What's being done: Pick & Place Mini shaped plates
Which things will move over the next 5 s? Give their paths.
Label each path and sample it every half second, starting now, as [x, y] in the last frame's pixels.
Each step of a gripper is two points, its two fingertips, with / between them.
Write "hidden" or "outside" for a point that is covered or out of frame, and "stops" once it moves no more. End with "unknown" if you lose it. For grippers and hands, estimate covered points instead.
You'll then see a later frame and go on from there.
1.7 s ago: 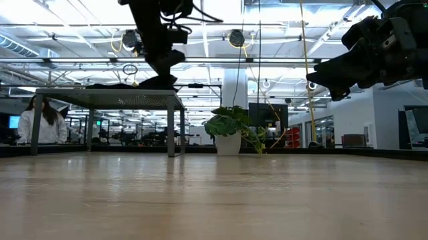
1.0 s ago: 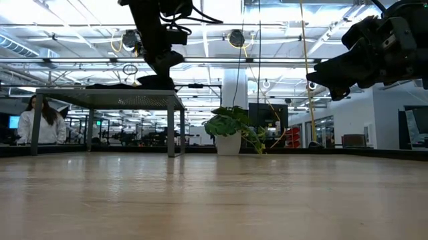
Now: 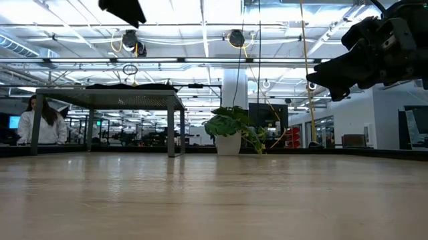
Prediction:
robot's left gripper: [141, 28]/[147, 24] [121, 38]/[128, 35] [132, 56]/[137, 51] [147, 62]/[147, 50] [143, 60]/[143, 53] [131, 36]/[128, 28] [114, 21]/[111, 10] [108, 31]/[105, 21] [109, 44]/[108, 35] [111, 56]/[109, 50] [111, 56]/[109, 50]

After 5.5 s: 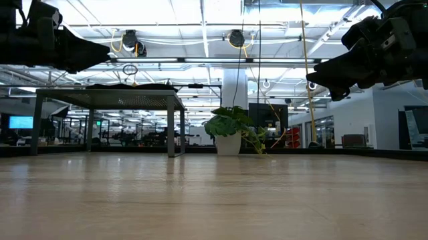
robot's right gripper: [316, 80]/[310, 86] [316, 80]/[310, 87] [319, 55]/[314, 62] [322, 53]/[318, 60] [325, 50]/[322, 56] [324, 57]/[323, 62] [323, 64]/[324, 68] stops

